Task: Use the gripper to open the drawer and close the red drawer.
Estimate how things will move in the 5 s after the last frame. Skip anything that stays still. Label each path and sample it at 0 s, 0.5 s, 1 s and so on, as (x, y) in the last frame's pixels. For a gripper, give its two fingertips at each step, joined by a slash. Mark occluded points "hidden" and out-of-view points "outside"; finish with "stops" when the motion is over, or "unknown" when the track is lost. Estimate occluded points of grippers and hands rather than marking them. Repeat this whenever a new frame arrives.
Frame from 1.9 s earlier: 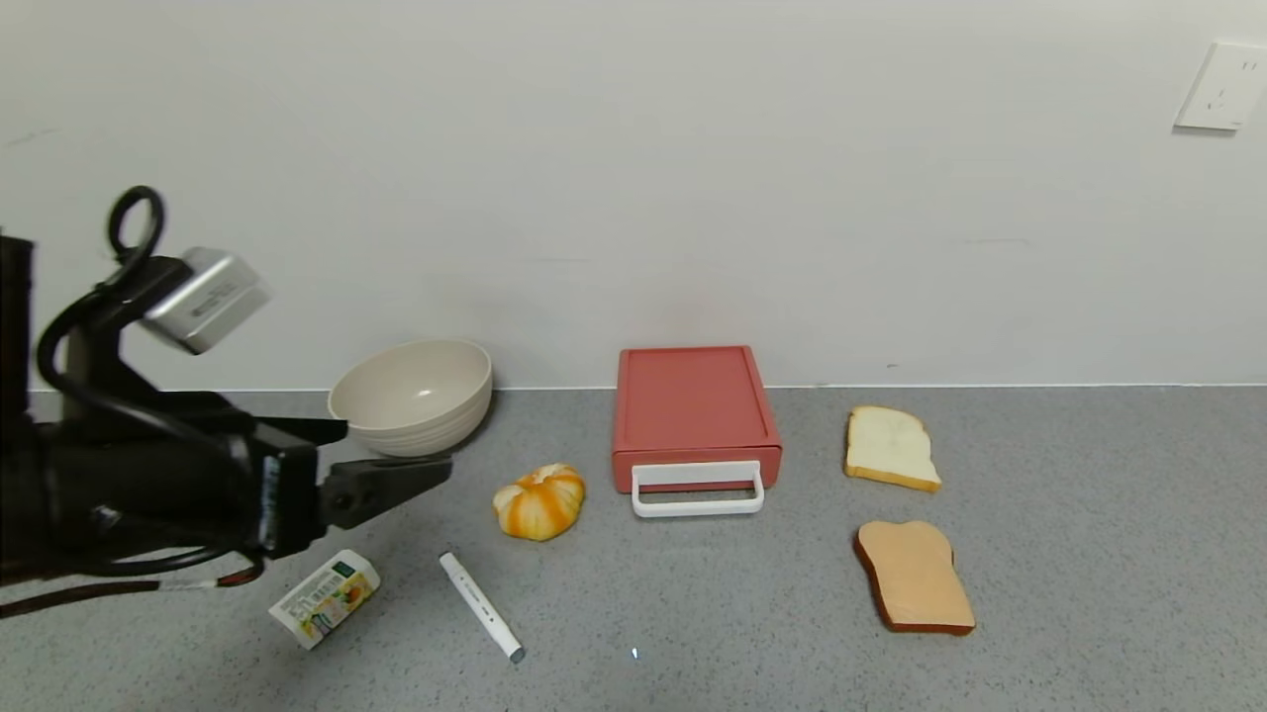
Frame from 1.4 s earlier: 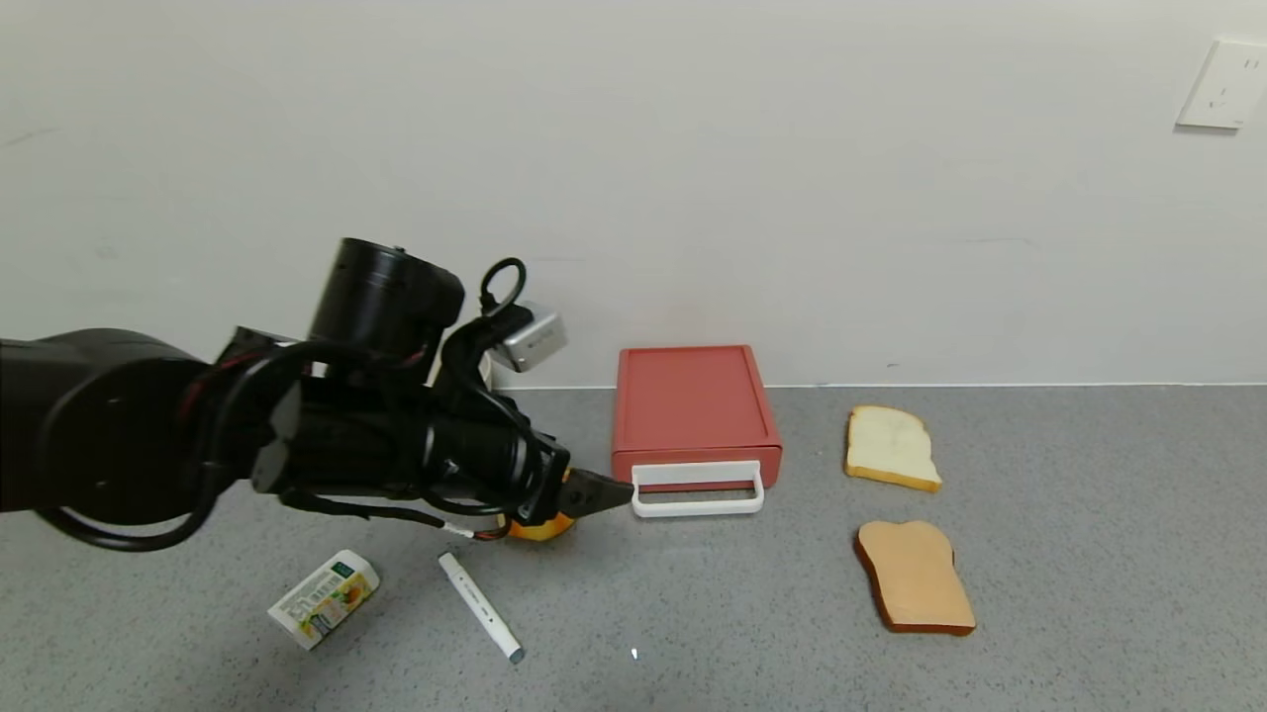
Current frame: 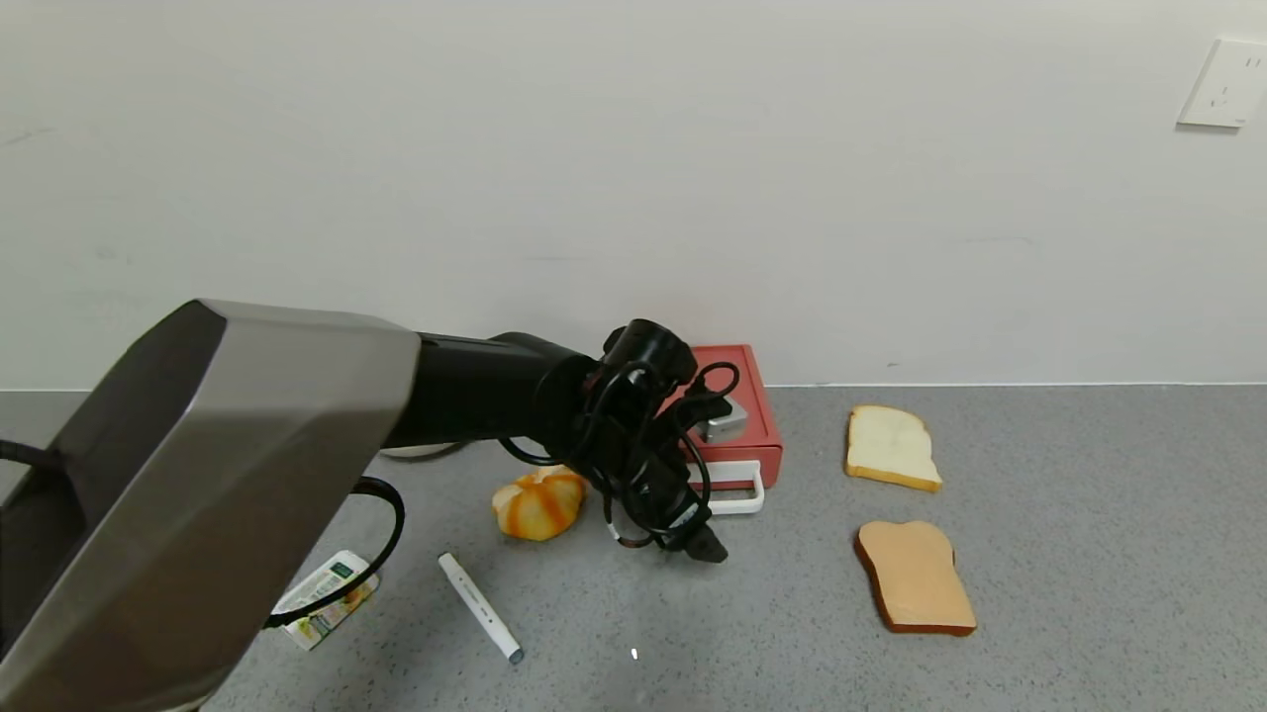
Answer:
red drawer with white handle: (697, 437) (697, 437) (697, 437) (699, 449) (701, 463) (703, 478) (704, 501) (707, 520) (710, 540) (711, 556) (711, 558)
robot's left gripper: (670, 494)/(722, 559) (673, 497)/(723, 560) (675, 502)/(724, 565) (677, 515)/(728, 578) (676, 546)/(728, 614) (676, 577)/(732, 650) (677, 609)/(739, 692) (680, 634)/outside (680, 660)/outside (677, 678)/outside (691, 642)/outside

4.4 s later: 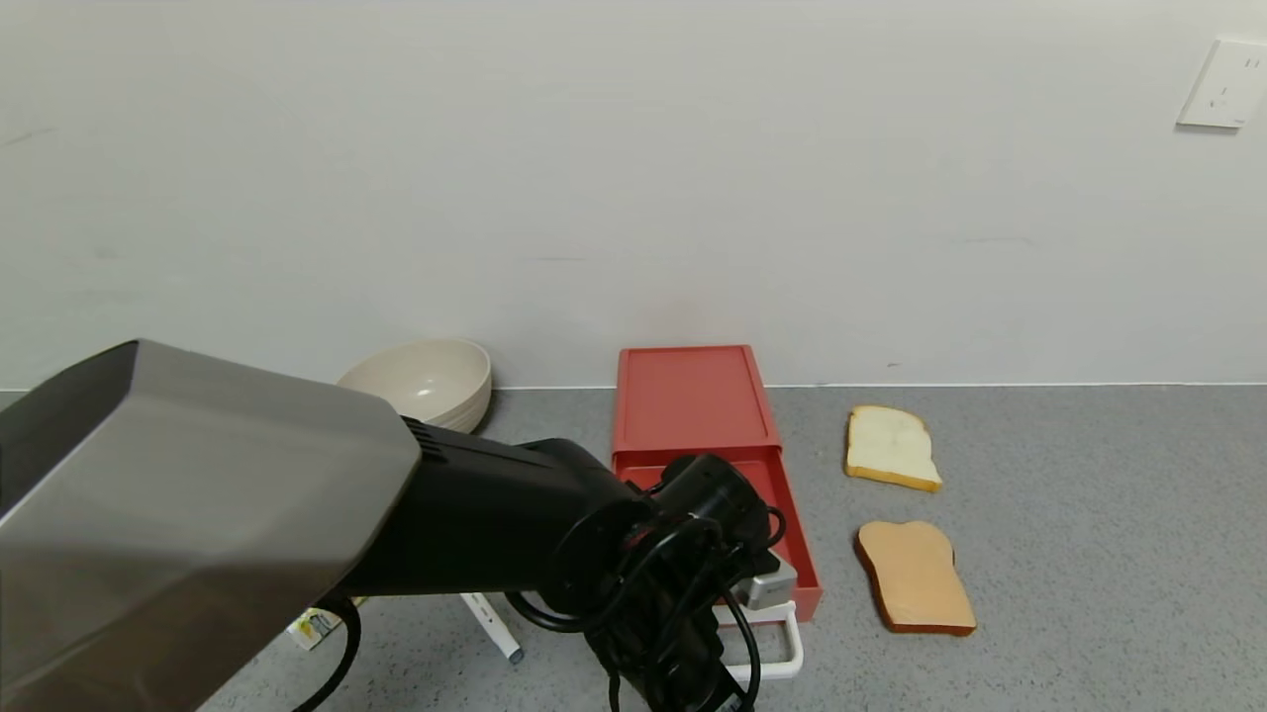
robot's left gripper: (678, 676)/outside (689, 652)/outside (672, 599)/(775, 682) (584, 515)/(693, 555) (490, 497)/(594, 521) (468, 502)/(574, 520) (477, 510)/(583, 529) (542, 524)/(664, 530) (559, 592)/(684, 602) (557, 636)/(678, 647) (566, 659)/(680, 662)

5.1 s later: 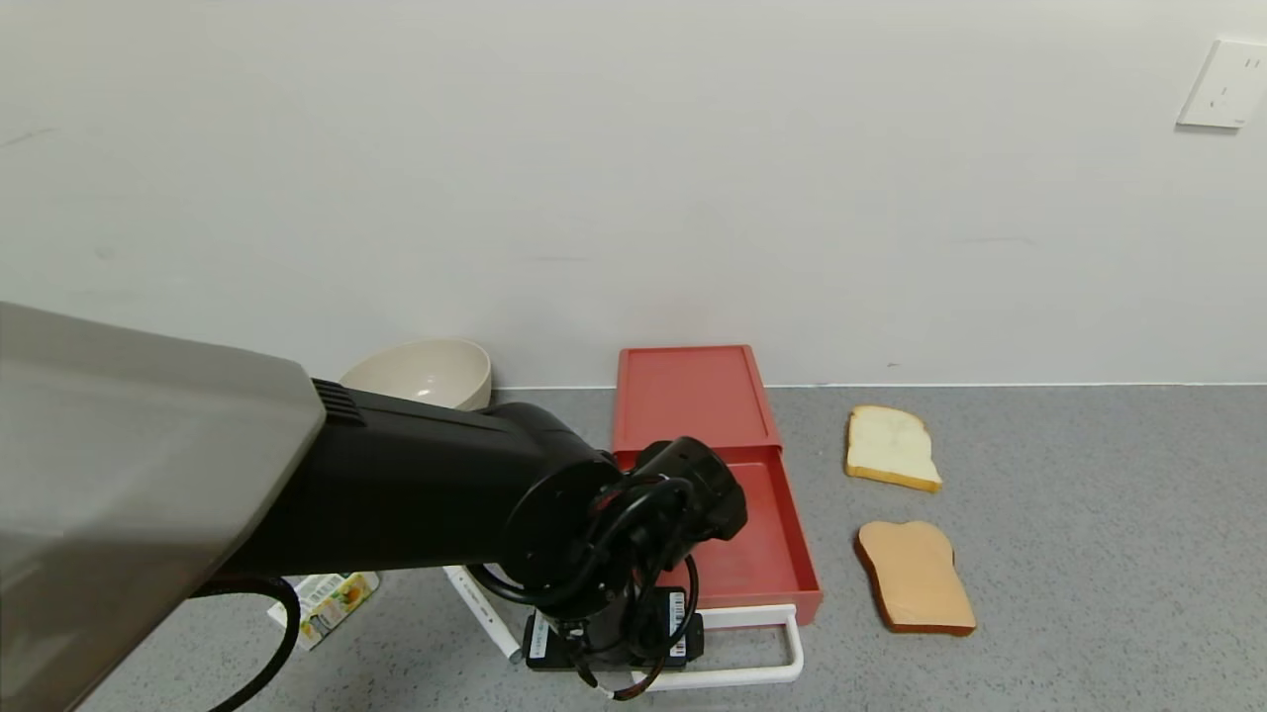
red drawer with white handle: (711, 558) (711, 558) (711, 558) (711, 558) (710, 547) (709, 531) (705, 508) (703, 490) (701, 473) (699, 459) (698, 448)
robot's left gripper: (564, 658)/(678, 659) (579, 657)/(691, 653) (592, 661)/(700, 657) (604, 643)/(708, 638) (603, 630)/(705, 626) (603, 604)/(702, 601) (605, 576)/(700, 573) (606, 550)/(697, 548) (611, 526)/(699, 524) (612, 508)/(697, 507) (611, 492)/(693, 491)

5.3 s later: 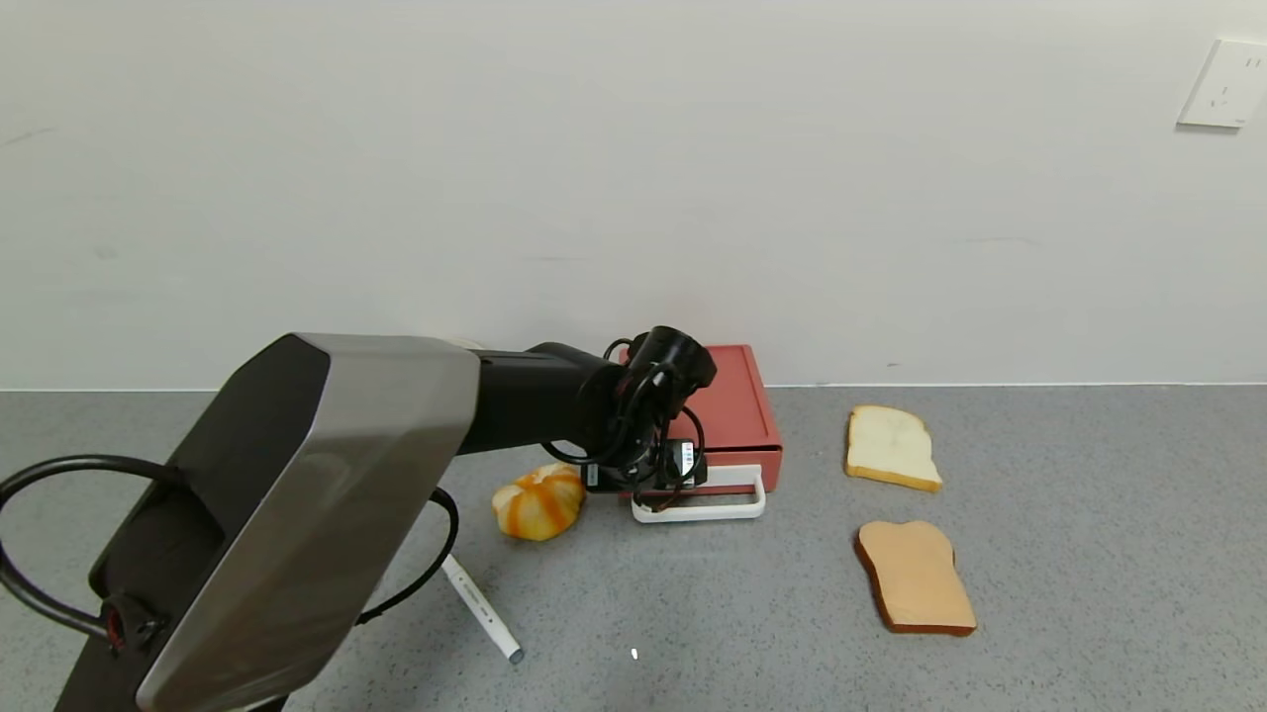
robot's left gripper: (610, 484)/(691, 484) (611, 475)/(691, 476) (612, 470)/(691, 470) (597, 498)/(682, 502) (539, 472)/(643, 478) (461, 426)/(582, 419) (372, 414)/(488, 411) (143, 496)/(226, 560) outside outside outside

